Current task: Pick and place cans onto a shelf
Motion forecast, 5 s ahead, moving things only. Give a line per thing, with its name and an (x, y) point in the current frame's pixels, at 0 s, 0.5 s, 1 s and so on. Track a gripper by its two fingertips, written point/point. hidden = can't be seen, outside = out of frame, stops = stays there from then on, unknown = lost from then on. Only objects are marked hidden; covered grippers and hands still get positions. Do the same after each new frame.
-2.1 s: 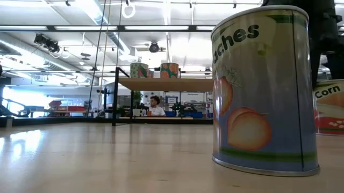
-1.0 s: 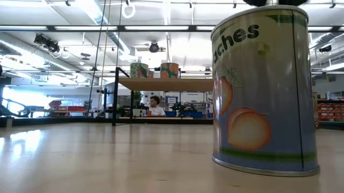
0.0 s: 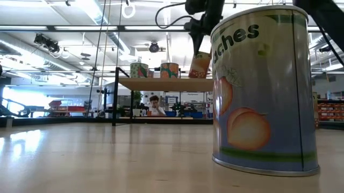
corn can: (305, 110) (305, 110) (305, 110) (305, 110) (305, 110) (305, 110) (306, 110) (301, 83) (283, 15) (212, 19) (200, 58)
robot's right gripper: (196, 52)/(210, 56) (189, 58)/(204, 63) (185, 50)/(199, 56) (225, 4)/(236, 11) (279, 44)/(298, 46) (281, 92)/(304, 91) (288, 98)/(313, 96) (295, 79)/(315, 81) outside/(290, 11) (208, 0)/(222, 12) (194, 45)/(207, 48)

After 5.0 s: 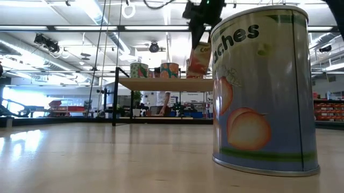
corn can: (200, 58) (196, 64) stops
peaches can: (263, 91) (263, 91) (263, 91) (263, 91) (263, 91) (263, 91) (263, 91) (263, 92) (257, 62) (240, 38) (221, 49)
robot's right gripper: (194, 45)/(207, 48) (187, 54)/(203, 57) (187, 53)/(203, 57) (187, 49)/(202, 53) outside/(200, 8) outside outside/(210, 20) (301, 16)/(212, 64) (297, 41)/(224, 61) (240, 11)/(229, 25) (216, 39)/(229, 45)

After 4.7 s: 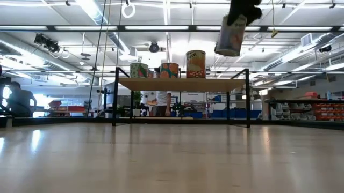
peaches can: (231, 35) (218, 57) (219, 70) (219, 70) stops
robot's left gripper: outside outside outside outside outside outside outside outside outside outside (115, 92)/(102, 96)
robot's right gripper: (228, 21)/(235, 30) (212, 54)/(226, 58) (210, 63)/(227, 66) (208, 61)/(224, 65) (205, 59)/(221, 63) (204, 30)/(219, 37) outside outside outside outside outside

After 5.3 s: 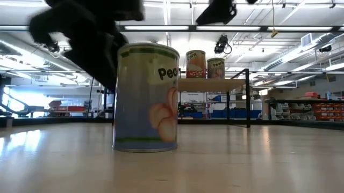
peaches can: (146, 98) (146, 98) (146, 98) (146, 98) (161, 60) (186, 10) (224, 35) (223, 57) (222, 63) stops
robot's left gripper: (124, 89)/(117, 92) (58, 43)/(50, 36) (45, 26)/(36, 13) (50, 26)/(42, 14) (53, 25)/(43, 14) outside outside outside outside stops
robot's right gripper: outside/(196, 16) outside/(138, 25) (144, 16)/(124, 47) (148, 42)/(124, 67) (142, 48)/(125, 66) outside (221, 19)/(226, 27) (216, 46)/(223, 51) (213, 52)/(221, 57) stops

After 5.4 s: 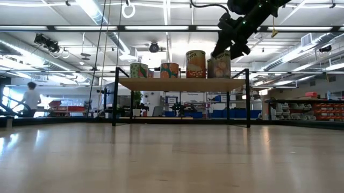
robot's left gripper: outside outside outside outside outside outside outside outside outside (121, 16)/(122, 10) (111, 6)/outside
robot's right gripper: (212, 53)/(221, 60) (210, 52)/(219, 58) (211, 52)/(220, 59) (211, 52)/(220, 58) (212, 50)/(221, 56) (220, 3)/(226, 17) outside outside outside outside outside

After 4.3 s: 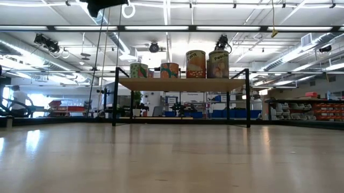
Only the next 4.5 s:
robot's left gripper: (127, 0)/outside (118, 8)/(117, 1) (89, 4)/outside (93, 31)/(87, 23) (92, 42)/(85, 35) (94, 69)/(90, 66) stops
robot's right gripper: outside outside outside (289, 0)/(284, 6) (272, 27)/(269, 31) (270, 41)/(268, 45) stops

